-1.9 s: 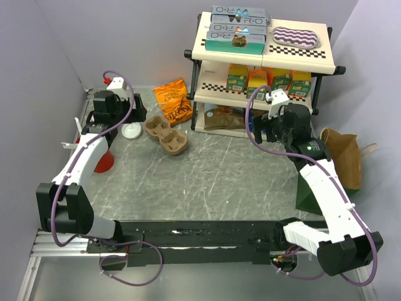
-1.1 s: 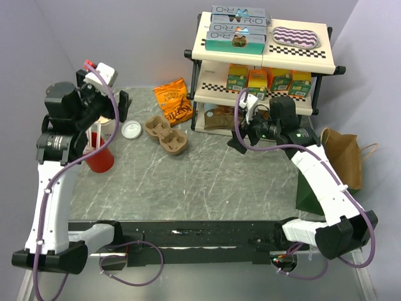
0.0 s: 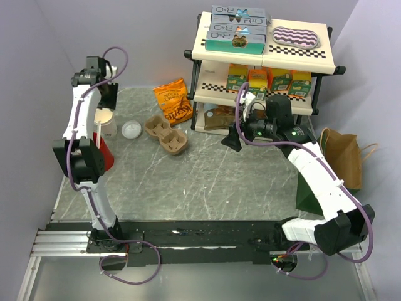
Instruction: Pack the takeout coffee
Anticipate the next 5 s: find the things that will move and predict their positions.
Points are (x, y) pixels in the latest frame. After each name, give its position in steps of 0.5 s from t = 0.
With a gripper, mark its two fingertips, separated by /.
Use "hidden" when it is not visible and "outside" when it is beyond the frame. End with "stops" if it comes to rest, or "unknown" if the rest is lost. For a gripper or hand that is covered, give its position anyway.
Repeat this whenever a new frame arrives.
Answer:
white paper cup: (105, 123) (105, 123) (105, 123) (105, 123) (105, 123) (104, 123) (104, 123) (105, 123) (103, 121) (100, 117) (94, 121)
white paper cup: (105, 121) (105, 121) (105, 121) (105, 121) (104, 121) (103, 121) (103, 121) hidden hidden (98, 115) (92, 119)
robot's left gripper: (103, 109)/(112, 110) (104, 112)/(112, 114) (106, 113)/(113, 115) (107, 115)/(114, 116) (109, 116)/(112, 116) (110, 117)/(110, 117) (106, 116)/(106, 116) (108, 117)/(108, 117) (104, 112)/(104, 112) (106, 110)/(106, 110) (101, 113)/(101, 113)

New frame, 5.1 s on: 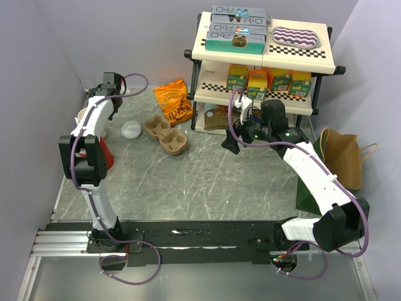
white paper cup: (93, 122) (96, 121) (104, 122) (101, 121) (112, 123) (154, 126) (182, 134) (204, 143) (200, 149) (200, 146) (197, 141)
white paper cup: (91, 120) (94, 119) (102, 120) (99, 119) (91, 119) hidden hidden hidden hidden (198, 145) (195, 140)
robot's left gripper: (98, 116)/(98, 116) (98, 114)/(98, 114) (102, 113)/(102, 113) (104, 113)/(104, 113) (100, 106)/(100, 106) (143, 110)/(143, 110) (188, 124)/(188, 124) (198, 135)/(198, 135) (193, 140)/(193, 140) (187, 138)/(187, 138) (187, 135)/(187, 135)
robot's right gripper: (222, 145)/(234, 130) (221, 144)/(234, 131) (220, 144)/(232, 131) (217, 141)/(229, 129) (216, 140)/(228, 129) (222, 133)/(237, 127) (228, 141)/(242, 141) (221, 140)/(233, 147) (211, 136)/(222, 144) (209, 139)/(220, 146) (198, 135)/(211, 142)

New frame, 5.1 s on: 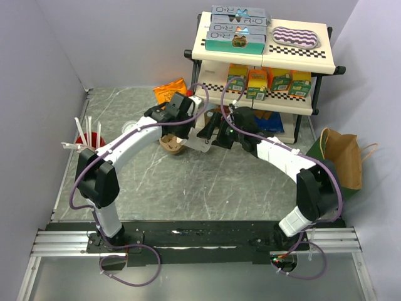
white paper cup: (196, 140) (195, 142) (194, 144) (189, 153) (182, 169) (178, 172) (178, 170) (177, 165) (177, 163) (178, 162) (182, 159)
white paper cup: (194, 139) (193, 141) (191, 143) (187, 153) (180, 169) (176, 173) (176, 170) (175, 165) (175, 163) (176, 162) (180, 158)
robot's left gripper: (186, 135)/(186, 135) (189, 138)/(189, 138) (190, 139)/(190, 139) (190, 139)/(190, 139) (185, 145)/(187, 146) (154, 172)/(164, 171) (163, 173)/(167, 170) (159, 168)/(163, 165) (160, 161)/(164, 159) (164, 159)/(164, 159) (175, 154)/(175, 154)
robot's right gripper: (198, 135)/(212, 142) (197, 138)/(211, 145) (195, 139)/(209, 147) (192, 135)/(205, 143) (192, 135)/(205, 143) (204, 135)/(218, 139) (206, 142)/(220, 146) (206, 141)/(221, 146) (208, 141)/(222, 146) (207, 141)/(221, 147) (194, 139)/(209, 138)

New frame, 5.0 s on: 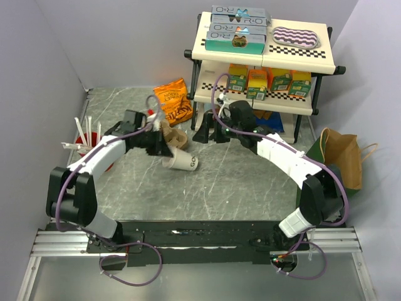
white paper cup: (181, 160) (191, 145) (193, 143) (193, 144) (187, 156) (185, 163) (199, 161) (210, 163) (216, 165) (220, 167) (227, 170)
white paper cup: (179, 159) (189, 145) (192, 142) (191, 143) (186, 154) (185, 161) (200, 159) (210, 161) (217, 163) (221, 165) (228, 168)
robot's left gripper: (173, 155)/(173, 155) (187, 140)/(187, 140) (189, 141)/(189, 141) (189, 141)/(189, 141) (190, 136)/(190, 136) (182, 139)/(188, 144) (184, 143)/(188, 149) (182, 160)/(186, 165) (188, 168)/(191, 174) (200, 173)/(203, 185) (212, 164)/(216, 176)
robot's right gripper: (194, 138)/(209, 138) (195, 142)/(210, 142) (194, 139)/(209, 141) (193, 136)/(208, 139) (195, 138)/(211, 140) (198, 138)/(213, 141) (201, 145)/(216, 146) (215, 135)/(221, 126) (217, 146)/(218, 138) (224, 162)/(226, 152) (228, 154)/(230, 145)

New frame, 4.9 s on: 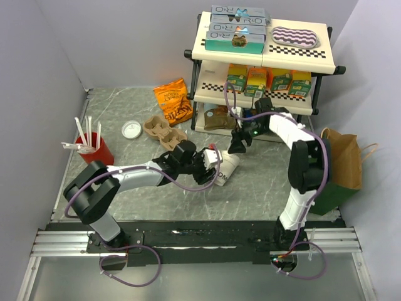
white paper cup: (226, 169) (231, 174) (235, 176) (238, 177) (239, 177) (235, 175) (234, 175) (234, 173) (232, 155) (232, 149) (231, 144)
white paper cup: (226, 167) (232, 172) (236, 174) (239, 175) (239, 176) (236, 173) (235, 173) (235, 171) (234, 153) (233, 147) (232, 143)
robot's left gripper: (211, 166)/(215, 178) (212, 164)/(216, 176) (217, 168)/(221, 188) (219, 166)/(225, 185) (214, 161)/(221, 179) (215, 164)/(221, 182) (215, 166)/(221, 183) (212, 165)/(218, 183) (205, 144)/(218, 157) (203, 135)/(215, 135) (213, 135)/(222, 133)
robot's right gripper: (228, 153)/(230, 143) (229, 163)/(230, 157) (236, 165)/(238, 160) (239, 169)/(240, 165) (243, 167)/(244, 165) (244, 161)/(244, 160) (243, 161)/(243, 160) (243, 162)/(243, 162) (237, 148)/(237, 148) (239, 135)/(239, 135) (231, 138)/(231, 138)

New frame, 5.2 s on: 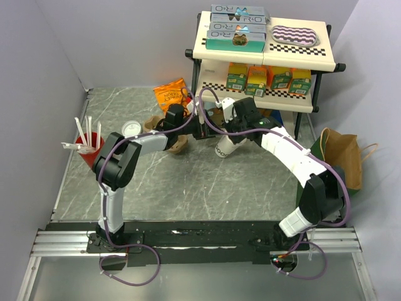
white paper cup: (231, 142) (230, 140) (231, 140) (230, 129) (226, 136) (213, 163) (210, 160) (209, 165) (211, 169) stops
robot's left gripper: (215, 136)/(224, 133) (217, 139)/(227, 135) (211, 142)/(223, 137) (215, 140)/(226, 136) (201, 126)/(212, 128) (161, 124)/(179, 128) (146, 121)/(166, 127) (145, 127)/(164, 133) (145, 128)/(164, 135) (143, 132)/(159, 137) (134, 126)/(143, 128)
robot's right gripper: (230, 137)/(230, 137) (229, 137)/(229, 137) (228, 134)/(228, 134) (230, 121)/(230, 121) (228, 135)/(228, 135) (212, 166)/(212, 166) (211, 165)/(211, 165) (210, 170)/(210, 170) (214, 180)/(213, 174) (222, 165)/(223, 156) (228, 158)/(230, 150)

